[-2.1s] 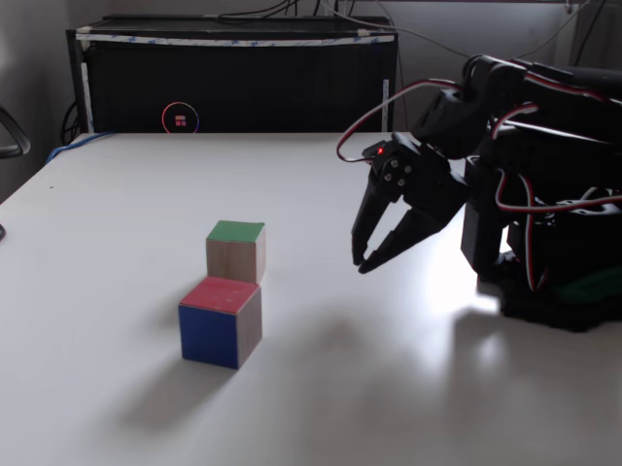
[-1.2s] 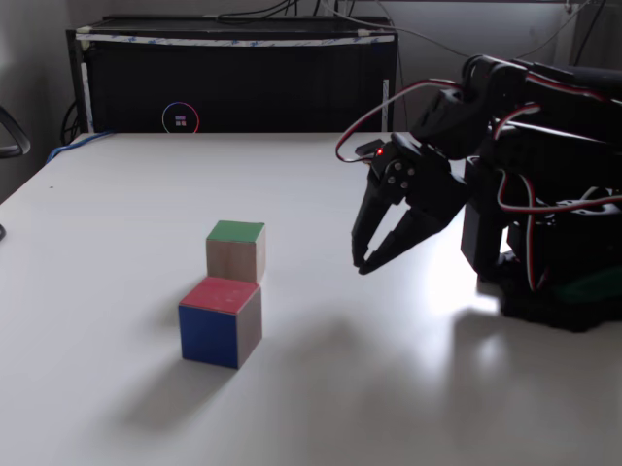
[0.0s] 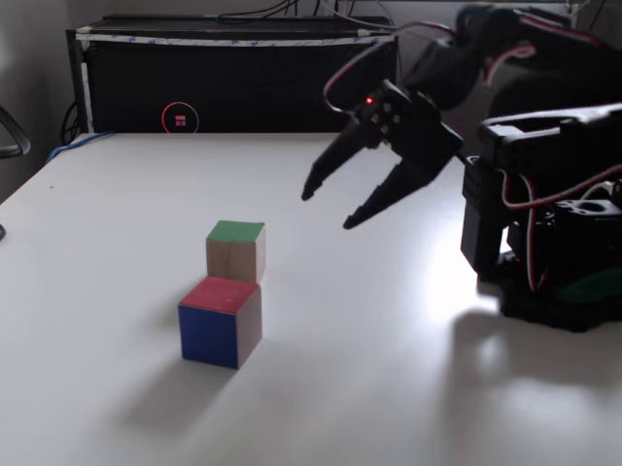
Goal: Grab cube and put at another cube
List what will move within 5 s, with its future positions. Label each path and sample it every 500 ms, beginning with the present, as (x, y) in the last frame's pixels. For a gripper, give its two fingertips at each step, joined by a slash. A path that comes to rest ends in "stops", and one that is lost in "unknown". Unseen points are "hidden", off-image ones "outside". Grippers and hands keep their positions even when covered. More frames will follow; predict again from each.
gripper: (343, 229)/(310, 207) (331, 216)/(281, 197) (328, 209)/(266, 195) (323, 220)/(257, 206) (297, 220)/(234, 209) (287, 221)/(220, 213) (279, 226)/(212, 221) (271, 235)/(205, 230) (266, 247)/(202, 243) (268, 259)/(206, 257) (263, 265)/(215, 263)

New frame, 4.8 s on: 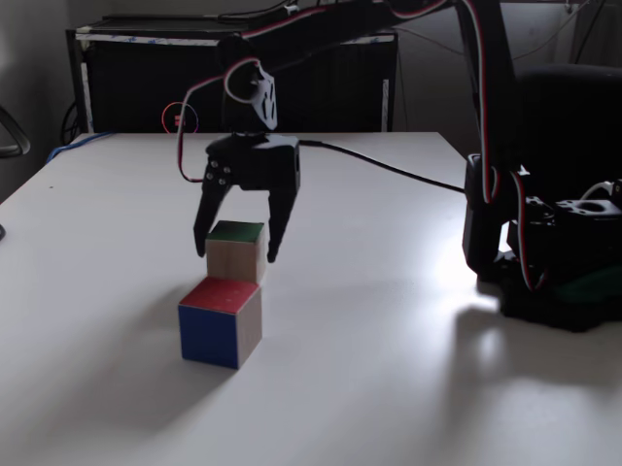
wooden cube with green top: (236, 252) (237, 251) (241, 237) (257, 206) (263, 205) (250, 213) (240, 229) (243, 235) (245, 241) (247, 248) (235, 242)
gripper: (265, 262)/(208, 260) (261, 264)/(219, 261) (260, 253)/(218, 248) (275, 221)/(228, 209) (286, 223)/(235, 211) (276, 236)/(221, 226) (266, 248)/(211, 240) (268, 255)/(212, 248) (269, 257)/(213, 251) (272, 261)/(215, 254) (262, 259)/(206, 252)

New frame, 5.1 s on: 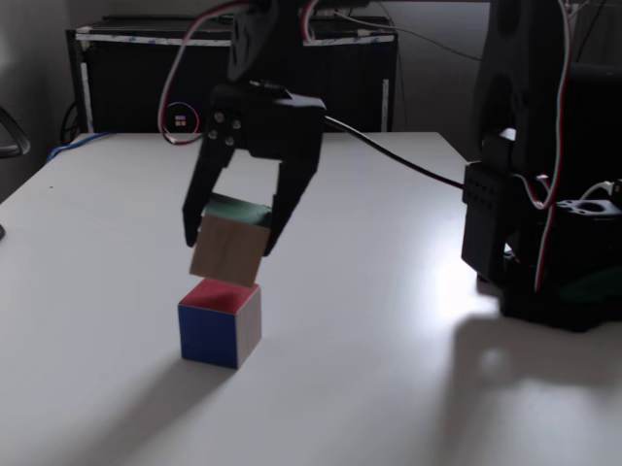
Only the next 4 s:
wooden cube with green top: (231, 240) (230, 247) (229, 262) (232, 265) (237, 265) stops
gripper: (258, 257)/(202, 249) (255, 263)/(201, 256) (258, 270)/(191, 263) (277, 265)/(203, 260) (362, 215)/(282, 207) (354, 203)/(299, 180) (313, 237)/(312, 237) (330, 266)/(330, 266) (360, 268)/(360, 268)

